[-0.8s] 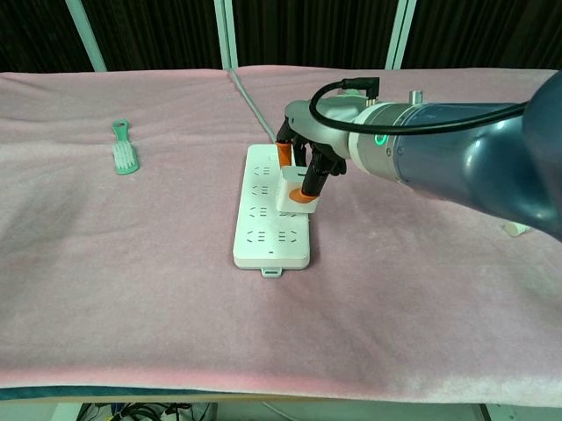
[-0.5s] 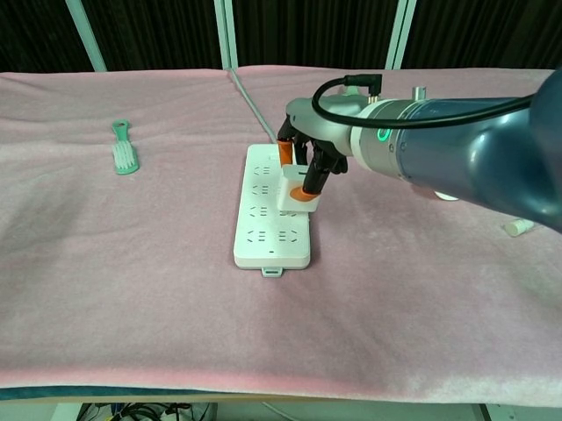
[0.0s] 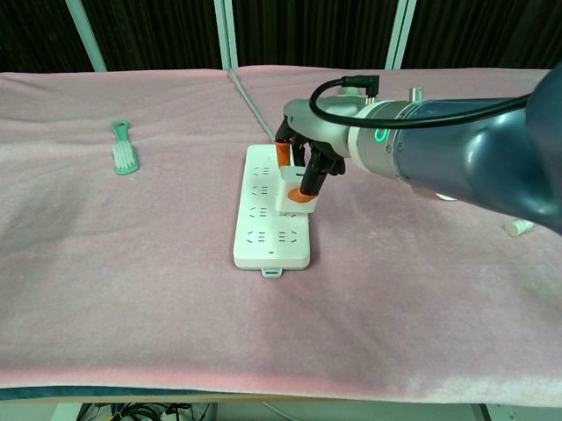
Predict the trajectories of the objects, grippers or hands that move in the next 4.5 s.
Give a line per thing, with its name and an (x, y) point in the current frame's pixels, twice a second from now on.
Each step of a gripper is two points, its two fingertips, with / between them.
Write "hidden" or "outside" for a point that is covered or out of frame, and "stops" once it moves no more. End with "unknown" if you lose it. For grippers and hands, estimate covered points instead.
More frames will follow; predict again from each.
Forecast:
gripper with orange fingertips: (289, 195)/(284, 174) (288, 197)/(284, 176) (280, 203)/(276, 180) (279, 207)/(274, 184) (283, 210)/(276, 187) (282, 213)/(275, 190) (282, 214)/(275, 191) (292, 215)/(278, 163) (391, 146)/(367, 54) outside

